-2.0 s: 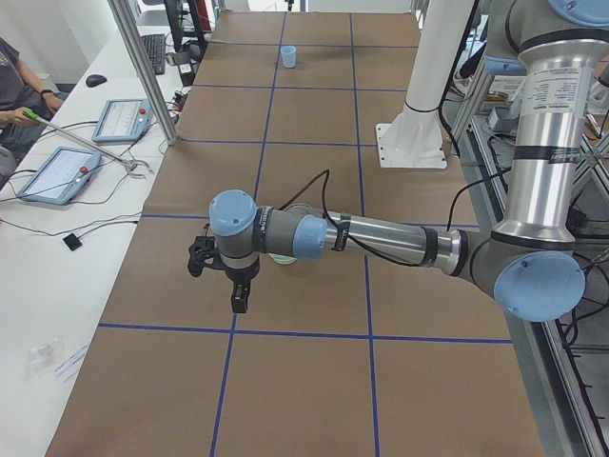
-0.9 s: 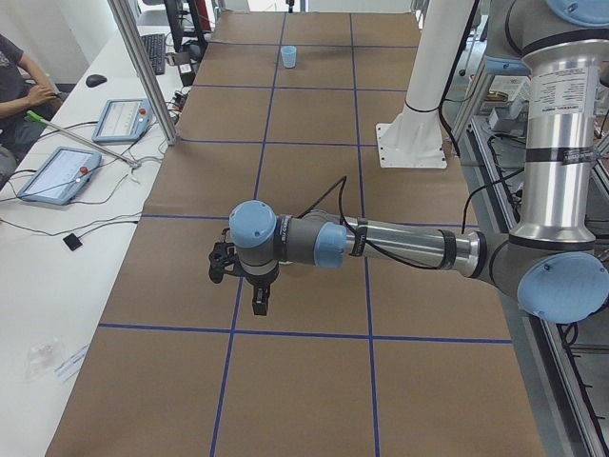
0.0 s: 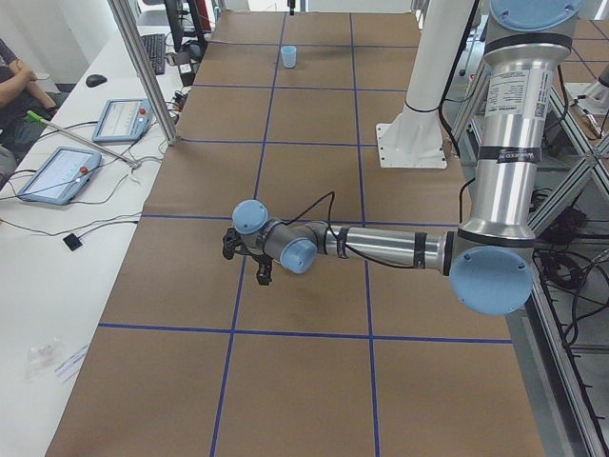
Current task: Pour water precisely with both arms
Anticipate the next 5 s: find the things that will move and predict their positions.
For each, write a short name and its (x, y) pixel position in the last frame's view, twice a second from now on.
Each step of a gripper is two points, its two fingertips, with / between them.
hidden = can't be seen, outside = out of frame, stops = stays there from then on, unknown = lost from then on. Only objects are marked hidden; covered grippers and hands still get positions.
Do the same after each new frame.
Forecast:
robot's left gripper: (268, 279)/(273, 253) (275, 273)/(279, 248) (277, 265)/(280, 252) (278, 242)/(278, 241) (277, 184)/(277, 183) (293, 148)/(293, 147) (299, 144)/(299, 143) (301, 148)/(300, 142) (295, 136)/(293, 119) (287, 134)/(284, 115) (280, 164)/(281, 144)
robot's right gripper: (294, 14)/(291, 6) (294, 16)/(291, 8) (295, 19)/(291, 11) (295, 21)/(291, 13) (295, 21)/(291, 13) (295, 21)/(291, 13) (295, 22)/(291, 14) (295, 22)/(291, 14) (293, 22)/(288, 14) (297, 22)/(291, 14) (309, 21)/(302, 14)

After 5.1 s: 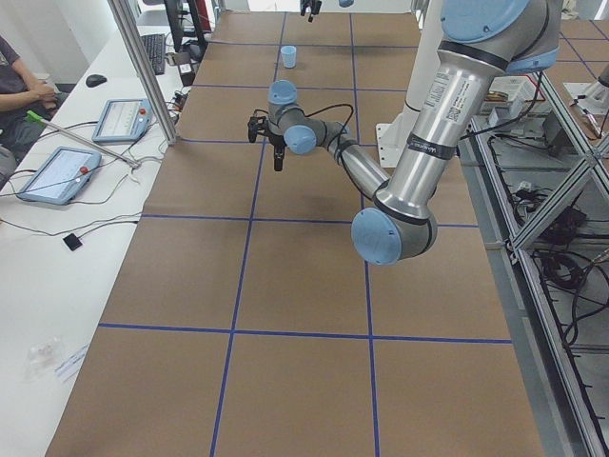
light blue cup: (288, 56) (288, 56) (288, 56) (288, 56) (288, 56) (288, 56) (288, 56) (288, 56) (288, 56) (282, 57) (276, 61)
robot's left gripper: (278, 170)/(280, 150) (276, 177)/(278, 157) (275, 177)/(277, 157) (275, 177)/(277, 157) (275, 177)/(277, 157) (275, 177)/(277, 157) (275, 176)/(277, 156) (275, 176)/(277, 156) (275, 176)/(277, 156) (274, 175)/(276, 155) (268, 184)/(271, 164)
robot's right gripper: (311, 21)/(304, 15) (312, 23)/(304, 17) (304, 37)/(296, 30) (303, 45)/(295, 38) (302, 52)/(294, 45) (302, 55)/(294, 48) (297, 57)/(289, 50) (295, 58)/(287, 51) (293, 59)/(286, 53) (287, 59)/(281, 54) (274, 61)/(268, 55)

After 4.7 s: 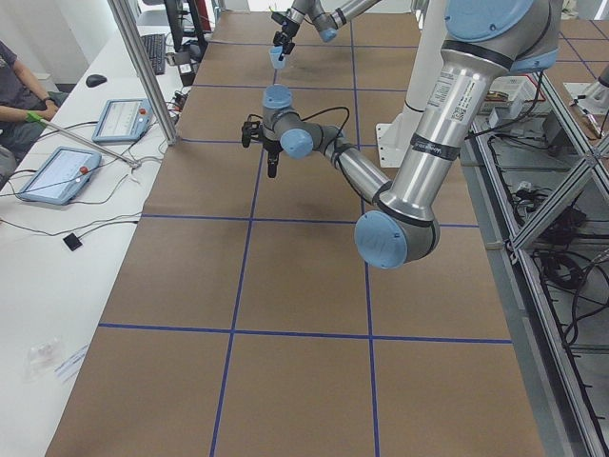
light blue cup: (278, 57) (274, 63) (278, 74) (285, 88) (293, 101) (294, 110) (297, 113) (299, 115) (300, 116) (300, 117) (299, 108)
robot's left gripper: (272, 177)/(274, 157) (263, 191)/(268, 172) (250, 209)/(259, 191) (244, 227)/(254, 208) stops
robot's right gripper: (281, 60)/(275, 54) (275, 65)/(269, 58) (288, 87)/(281, 77) (299, 100)/(291, 88) (300, 110)/(291, 98) (301, 116)/(291, 104) (302, 118)/(292, 107) (307, 116)/(297, 107) stops

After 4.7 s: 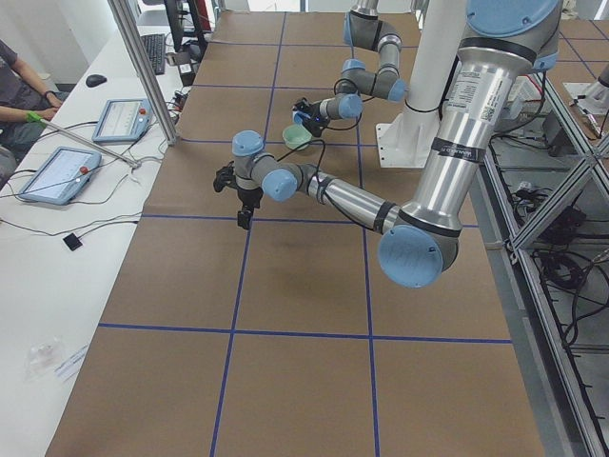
light blue cup: (301, 117) (298, 101) (295, 85) (293, 71) (294, 63) (294, 55) stops
robot's left gripper: (247, 228)/(257, 209) (246, 227)/(257, 208) (246, 225)/(256, 206) (246, 224)/(256, 204) (246, 223)/(255, 203) (246, 222)/(255, 202) (246, 221)/(255, 202) (246, 220)/(255, 200) (246, 219)/(255, 200) (251, 206)/(256, 186) (269, 178)/(271, 159)
robot's right gripper: (307, 118)/(297, 109) (305, 109)/(296, 97) (304, 95)/(296, 82) (294, 76)/(289, 65) (291, 61)/(287, 52) (295, 54)/(294, 47) (296, 56)/(296, 49) (296, 57)/(296, 50) (297, 57)/(297, 48) (295, 51)/(295, 43) (287, 39)/(287, 31)

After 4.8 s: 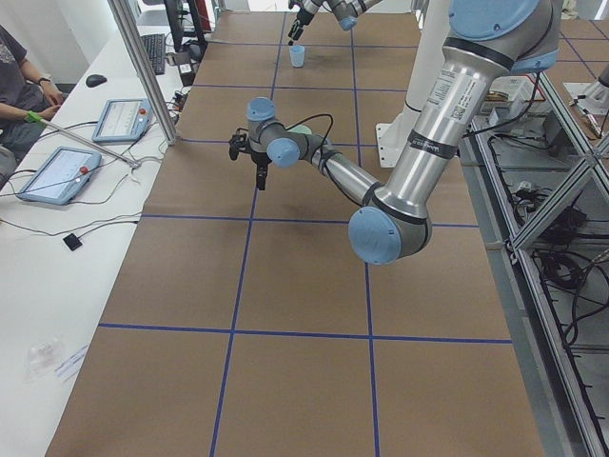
light green bowl: (297, 137) (297, 137) (297, 137) (297, 137) (292, 136) (288, 169) (284, 217) (288, 245) (289, 256) (289, 263) (289, 264)
robot's left gripper: (262, 189)/(265, 169) (281, 157)/(281, 139) (292, 154)/(292, 138) (298, 154)/(298, 145) (295, 147)/(295, 147) (282, 176)/(282, 175) (276, 232)/(276, 231) (283, 261)/(283, 260) (285, 273)/(285, 273) (279, 282)/(285, 266) (262, 270)/(271, 246)
robot's right gripper: (291, 43)/(291, 36) (283, 28)/(282, 20) (284, 15)/(281, 7) stops

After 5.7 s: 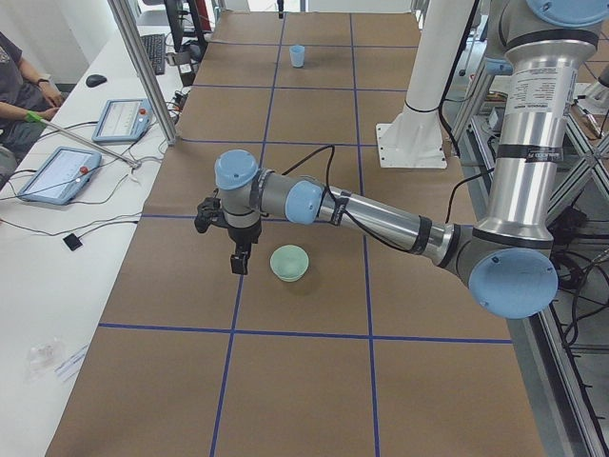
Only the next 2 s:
robot's left gripper: (244, 274)/(254, 245) (249, 296)/(255, 265) stops

